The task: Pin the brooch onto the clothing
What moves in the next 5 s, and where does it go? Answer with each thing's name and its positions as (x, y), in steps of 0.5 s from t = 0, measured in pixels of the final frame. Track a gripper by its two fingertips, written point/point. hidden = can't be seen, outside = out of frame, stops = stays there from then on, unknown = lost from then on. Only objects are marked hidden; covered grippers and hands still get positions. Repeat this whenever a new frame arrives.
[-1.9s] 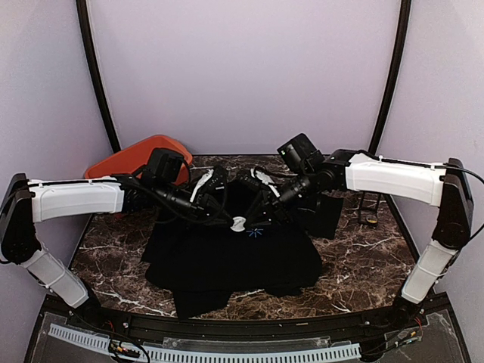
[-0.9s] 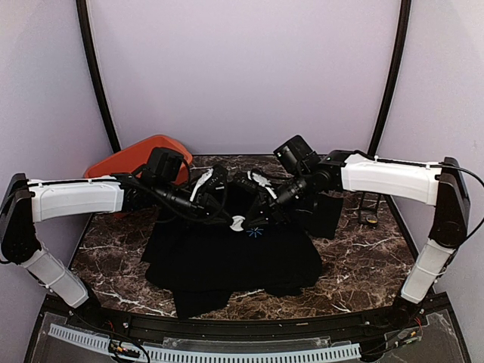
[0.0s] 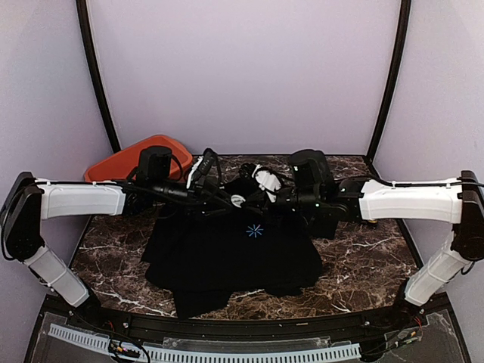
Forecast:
white round brooch: (237, 201) (239, 196) (238, 197) (236, 199) (234, 198) (231, 196) (237, 190) (244, 183) (248, 178) (249, 176) (247, 190)
robot's left gripper: (231, 199)/(231, 208) (232, 199)/(232, 206) (229, 196)/(230, 202) (230, 196)/(229, 201) (230, 196)/(229, 200) (230, 198)/(229, 199) (229, 199)/(229, 200) (230, 197)/(229, 201) (227, 192)/(227, 199) (194, 179)/(210, 190) (186, 196)/(199, 207)
robot's right gripper: (243, 205)/(243, 205) (242, 203)/(242, 203) (243, 200)/(243, 200) (240, 202)/(240, 202) (238, 204)/(238, 204) (235, 201)/(235, 201) (234, 202)/(235, 202) (240, 195)/(240, 195) (252, 184)/(253, 184) (253, 179)/(253, 179) (246, 194)/(246, 194)

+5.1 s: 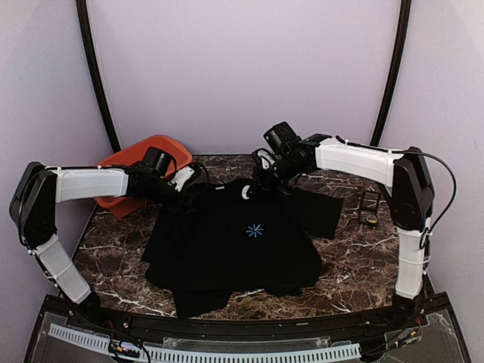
white round brooch: (247, 192) (247, 194) (241, 201) (230, 208) (226, 213) (222, 218) (222, 218) (224, 215) (223, 215) (221, 216) (219, 220)
robot's left gripper: (187, 200)/(198, 209) (189, 214)/(195, 219) (192, 218)/(192, 218) (197, 207)/(197, 207) (206, 213)/(206, 213) (207, 215)/(207, 215) (207, 216)/(207, 216) (210, 219)/(210, 219) stops
robot's right gripper: (249, 195)/(249, 195) (250, 197)/(250, 197) (248, 198)/(248, 198) (233, 210)/(233, 210) (223, 213)/(223, 213) (224, 222)/(224, 222) (229, 222)/(229, 223) (229, 215)/(229, 215) (225, 216)/(225, 216) (222, 219)/(222, 219) (223, 220)/(223, 220)

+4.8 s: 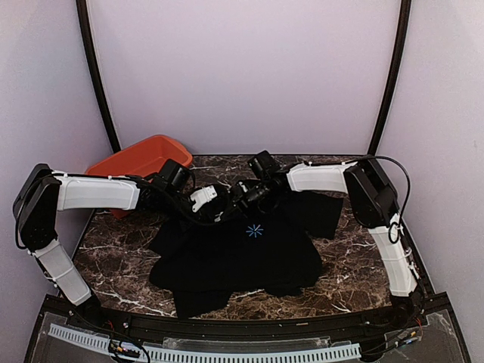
white round brooch: (219, 217) (217, 228) (214, 229) (215, 232) (215, 234) (212, 237) (214, 236) (220, 229) (221, 226) (222, 223) (223, 220)
robot's left gripper: (211, 221)/(211, 221) (211, 221)/(211, 221) (212, 222)/(212, 222) (211, 224)/(211, 224) (212, 225)/(212, 225) (211, 228)/(211, 228) (210, 224)/(212, 229) (208, 214)/(214, 229) (204, 213)/(211, 230) (206, 230)/(209, 237) (204, 232)/(204, 232)
robot's right gripper: (222, 219)/(223, 219) (221, 229)/(221, 229) (218, 228)/(218, 228) (219, 233)/(219, 233) (219, 234)/(219, 234) (215, 237)/(215, 237) (220, 237)/(220, 237) (224, 232)/(224, 232) (224, 228)/(224, 228) (228, 225)/(228, 225) (228, 222)/(228, 222)

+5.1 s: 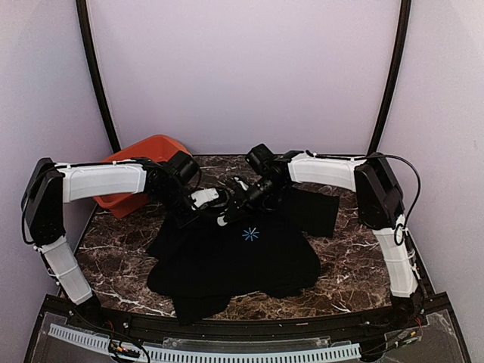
white round brooch: (222, 220) (218, 227) (222, 229) (222, 225) (222, 228) (222, 230) (222, 224) (222, 221) stops
robot's left gripper: (204, 228)/(204, 228) (203, 222)/(203, 222) (204, 220)/(204, 220) stops
robot's right gripper: (226, 221)/(226, 221) (220, 227)/(220, 227) (227, 233)/(227, 233) (226, 227)/(226, 227) (225, 228)/(225, 228) (227, 230)/(227, 230) (227, 224)/(227, 224) (227, 222)/(227, 222) (227, 224)/(227, 224) (226, 220)/(226, 220) (228, 219)/(228, 219)

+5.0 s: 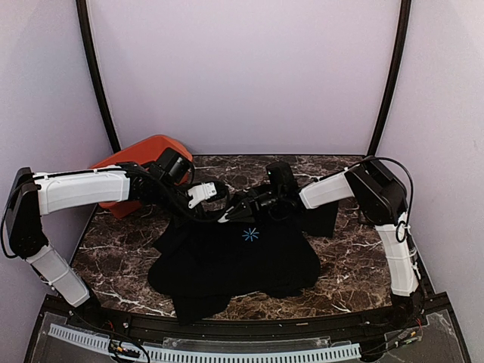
robot's left gripper: (207, 220)/(207, 220) (208, 221)/(208, 221) (206, 221)/(206, 221) (207, 223)/(207, 223) stops

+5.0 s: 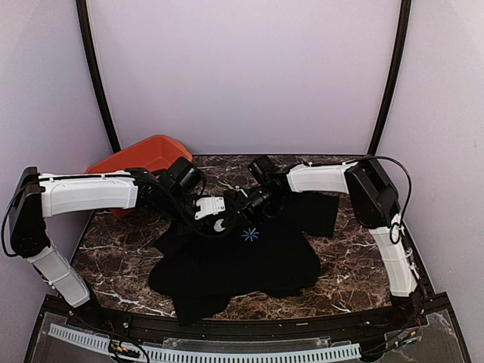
white round brooch: (219, 225) (216, 236) (223, 233) (220, 230) (219, 232) (222, 235) (224, 237) (223, 237) (222, 236) (218, 230) (217, 233)
robot's right gripper: (224, 227)/(224, 227) (219, 237)/(219, 237) (230, 233)/(230, 233) (223, 232)/(223, 232) (220, 232)/(220, 232) (227, 239)/(227, 239) (227, 236)/(227, 236) (223, 231)/(223, 231) (228, 240)/(228, 240) (222, 232)/(222, 232) (220, 234)/(220, 234)

